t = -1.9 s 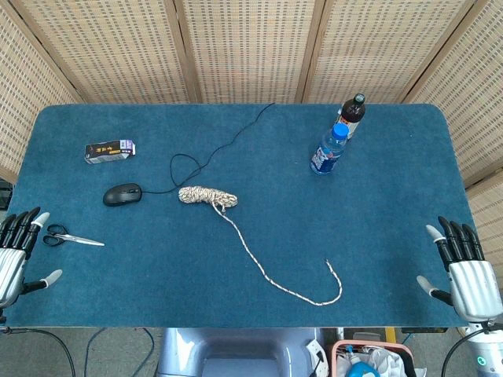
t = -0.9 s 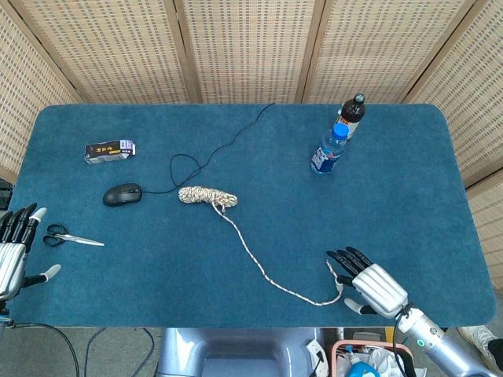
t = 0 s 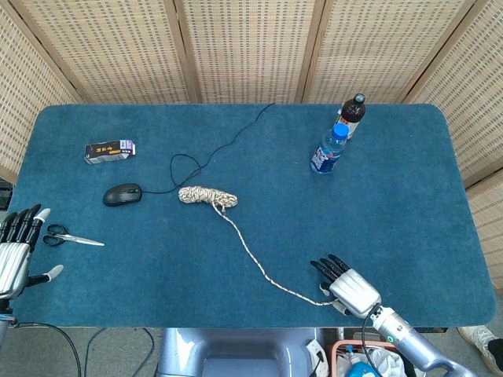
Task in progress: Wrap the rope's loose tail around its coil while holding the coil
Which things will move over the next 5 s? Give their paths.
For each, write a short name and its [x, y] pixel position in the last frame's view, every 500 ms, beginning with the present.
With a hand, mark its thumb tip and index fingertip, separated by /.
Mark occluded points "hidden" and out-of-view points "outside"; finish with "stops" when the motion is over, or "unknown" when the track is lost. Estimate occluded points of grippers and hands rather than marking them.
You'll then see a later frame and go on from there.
beige coiled rope: [219, 203] [219, 203] [219, 203] [219, 203] [219, 203] [219, 203] [219, 203] [219, 203] [216, 208] [213, 212] [222, 217]
left robot hand: [63, 266]/[49, 209] [64, 267]/[51, 210] [64, 267]/[52, 210] [66, 265]/[55, 208] [92, 247]/[93, 192] [143, 223]/[159, 173] [177, 212]/[195, 171] [194, 211]/[209, 178] [196, 209]/[206, 191] [192, 213]/[200, 196] [202, 218]/[210, 201]
right robot hand: [333, 302]/[327, 295] [334, 306]/[328, 298] [331, 302]/[328, 299] [329, 296]/[326, 293] [336, 280]/[334, 276] [345, 267]/[345, 263] [351, 263]/[350, 258] [353, 260]/[353, 256] [352, 261]/[352, 256] [355, 256]/[355, 251] [349, 244]/[349, 240]

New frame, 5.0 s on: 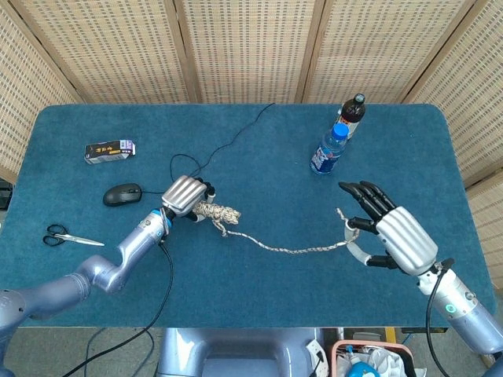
beige coiled rope: [222, 217] [256, 223] [267, 224] [270, 233] [272, 240] [270, 237] [263, 215] [259, 196] [263, 186] [261, 179] [262, 181]
left robot hand: [202, 218]/[210, 201] [237, 225]/[245, 208] [254, 229]/[264, 213] [257, 239]/[268, 224] [256, 246]/[268, 232] [252, 244]/[263, 230] [249, 222]/[256, 205] [246, 201]/[252, 184] [252, 190]/[257, 172] [251, 183]/[254, 164] [251, 184]/[255, 166]
right robot hand: [349, 244]/[349, 240] [310, 197]/[310, 192] [276, 170]/[276, 165] [263, 134]/[263, 129] [287, 103]/[288, 98] [314, 112]/[315, 107] [318, 145]/[319, 141] [299, 188]/[299, 184] [294, 209]/[294, 204] [289, 235]/[288, 230] [284, 244]/[283, 240]

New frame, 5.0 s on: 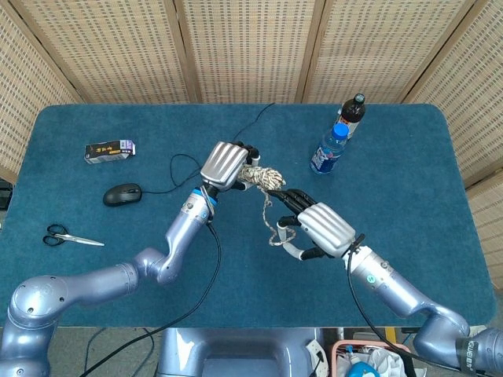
beige coiled rope: [262, 181] [255, 177] [266, 192] [270, 194] [272, 201] [272, 204] [269, 209] [264, 208] [262, 200] [261, 189] [263, 183]
left robot hand: [251, 184]/[255, 166] [244, 178]/[247, 161] [253, 192]/[260, 175] [256, 198]/[265, 180] [259, 203]/[267, 186] [259, 207]/[269, 192] [255, 213]/[264, 197] [252, 212]/[260, 196] [249, 205]/[256, 188] [250, 194]/[254, 176] [252, 189]/[255, 171]
right robot hand: [284, 244]/[283, 240] [287, 229]/[286, 225] [274, 216]/[273, 211] [254, 193]/[255, 188] [238, 174]/[238, 169] [249, 151]/[250, 145] [261, 144]/[262, 139] [273, 141]/[275, 137] [287, 154]/[288, 150] [292, 177]/[293, 173] [288, 205]/[289, 192]

